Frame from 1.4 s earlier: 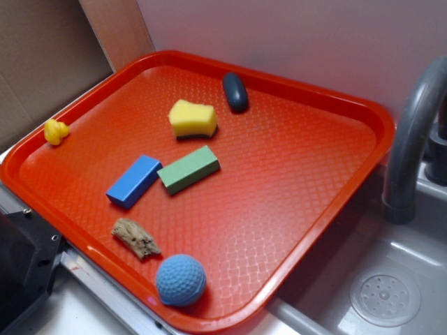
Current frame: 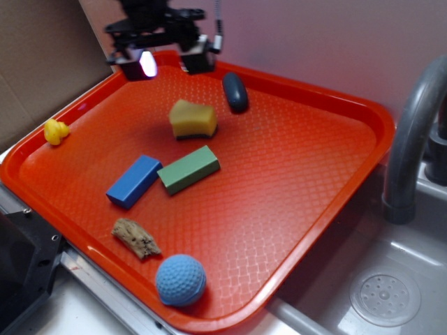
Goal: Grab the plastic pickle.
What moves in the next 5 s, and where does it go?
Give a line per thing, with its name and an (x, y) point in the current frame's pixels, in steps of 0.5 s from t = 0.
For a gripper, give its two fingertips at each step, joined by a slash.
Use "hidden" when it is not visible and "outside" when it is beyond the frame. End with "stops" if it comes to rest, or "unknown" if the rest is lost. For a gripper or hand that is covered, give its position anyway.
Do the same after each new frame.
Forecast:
dark green plastic pickle: (235, 92) (235, 92) (235, 92) (239, 90) (218, 97) (205, 103) (198, 112) (191, 120) stops
yellow sponge: (193, 120) (193, 120) (193, 120) (193, 120) (176, 133) (168, 139) stops
blue dimpled ball: (181, 281) (181, 281) (181, 281) (181, 280) (256, 227) (324, 164) (322, 126) (307, 100) (293, 95) (287, 94) (286, 94)
robot's right gripper: (153, 70)/(200, 62) (173, 69)/(217, 63) (173, 69)/(217, 63) (201, 70)/(245, 69) (215, 87)/(243, 86) (215, 90)/(227, 90) (196, 92)/(211, 92) (119, 26)/(153, 12) (102, 31)/(139, 14) (108, 41)/(142, 43) (157, 62)/(173, 91)

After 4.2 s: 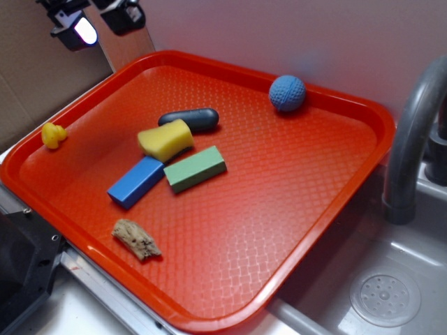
dark green plastic pickle: (189, 121) (189, 121) (189, 121) (188, 121) (189, 121) (193, 120) (194, 123) (194, 126) (195, 126) (170, 119) (147, 64)
yellow sponge: (166, 141) (166, 141) (167, 143) (168, 146) (172, 151) (178, 158) (184, 161) (187, 162) (185, 158) (181, 160) (181, 160)
green block: (196, 169) (196, 169) (196, 169) (196, 169) (198, 172) (203, 179) (205, 184) (207, 188) stops
robot's right gripper: (99, 36)/(136, 21) (136, 45)/(165, 67) (159, 77)/(171, 105) (160, 94)/(172, 121) (171, 105)/(182, 133) (176, 93)/(186, 125) (192, 102)/(198, 134) (211, 109)/(216, 139) (215, 109)/(224, 134) (186, 107)/(198, 123) (165, 67)/(182, 80)

